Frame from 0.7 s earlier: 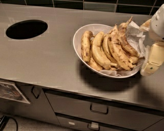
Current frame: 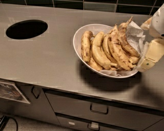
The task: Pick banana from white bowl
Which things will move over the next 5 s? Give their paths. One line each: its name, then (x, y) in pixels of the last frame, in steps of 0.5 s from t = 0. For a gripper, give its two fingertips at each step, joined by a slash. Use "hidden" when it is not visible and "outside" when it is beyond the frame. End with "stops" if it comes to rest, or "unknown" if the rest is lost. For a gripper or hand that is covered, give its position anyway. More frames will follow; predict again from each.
brown-spotted banana: (118, 49) (118, 49) (118, 49) (118, 49) (118, 49) (118, 49) (118, 49) (117, 48) (119, 46) (123, 41) (125, 36)
robot gripper with cream fingers: (138, 70)/(141, 27) (131, 63)/(142, 28) (119, 58)/(135, 29) (108, 55)/(126, 31) (105, 54)/(120, 35) (105, 54)/(120, 38) (107, 54)/(120, 41) (109, 54)/(119, 45) (111, 52)/(121, 44) (116, 47)/(125, 41) (120, 42)/(129, 36)

